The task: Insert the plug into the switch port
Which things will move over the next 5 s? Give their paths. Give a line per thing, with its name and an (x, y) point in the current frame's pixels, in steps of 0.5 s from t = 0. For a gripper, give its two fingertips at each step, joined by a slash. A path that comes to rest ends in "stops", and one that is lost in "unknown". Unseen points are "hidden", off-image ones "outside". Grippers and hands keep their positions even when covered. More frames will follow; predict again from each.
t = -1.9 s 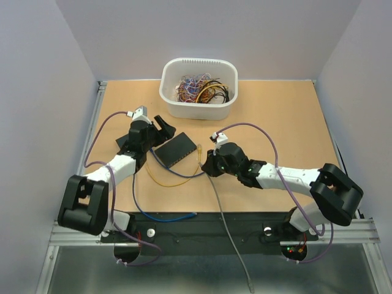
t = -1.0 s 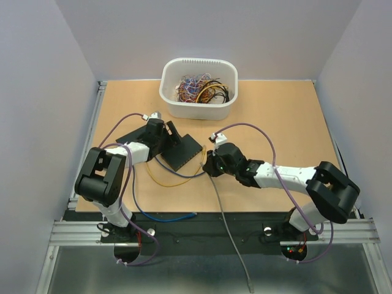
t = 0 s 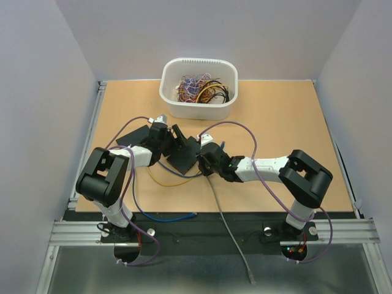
black network switch: (186, 155) (186, 154) (187, 154) (186, 153) (187, 153) (189, 155) (189, 155) (188, 153) (184, 150) (177, 145) (174, 142)
grey ethernet cable with plug: (225, 223) (224, 221) (223, 220) (223, 219) (224, 219) (227, 220) (228, 219) (229, 214) (228, 207) (228, 195) (230, 184)
robot's left gripper: (177, 148)/(189, 142) (177, 147)/(190, 142) (178, 147)/(190, 142) (178, 147)/(190, 141) (180, 144)/(191, 140) (185, 144)/(196, 142) (185, 145)/(196, 143) (185, 146)/(195, 145) (181, 141)/(191, 141) (172, 139)/(183, 137) (167, 138)/(177, 135)
robot's right gripper: (199, 167)/(200, 166) (198, 167)/(199, 166) (199, 165)/(200, 164) (199, 164)/(200, 164) (198, 164)/(198, 164) (199, 166)/(200, 166) (200, 165)/(201, 164) (198, 163)/(198, 163) (193, 157)/(194, 156) (189, 151)/(189, 151) (183, 148)/(185, 146)

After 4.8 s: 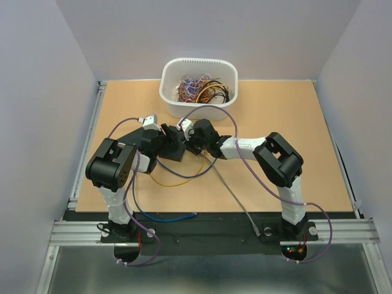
black network switch: (173, 143) (174, 141) (179, 140) (197, 151) stops
grey ethernet cable with plug: (228, 188) (233, 179) (246, 157) (265, 173) stops
robot's left gripper: (167, 138)/(177, 135) (166, 138)/(176, 135) (169, 140)/(179, 137) (187, 148)/(195, 145) (185, 150)/(193, 147) (172, 148)/(182, 144) (151, 139)/(163, 135) (106, 141)/(124, 135) (104, 147)/(124, 135) (121, 156)/(141, 147) (120, 161)/(141, 152)
robot's right gripper: (184, 148)/(185, 147) (184, 144)/(186, 141) (189, 142)/(196, 132) (187, 133)/(200, 119) (206, 142)/(223, 135) (214, 160)/(230, 155) (212, 173)/(225, 166) (212, 174)/(226, 168) (214, 176)/(227, 170) (216, 179)/(230, 174) (216, 180)/(230, 175)

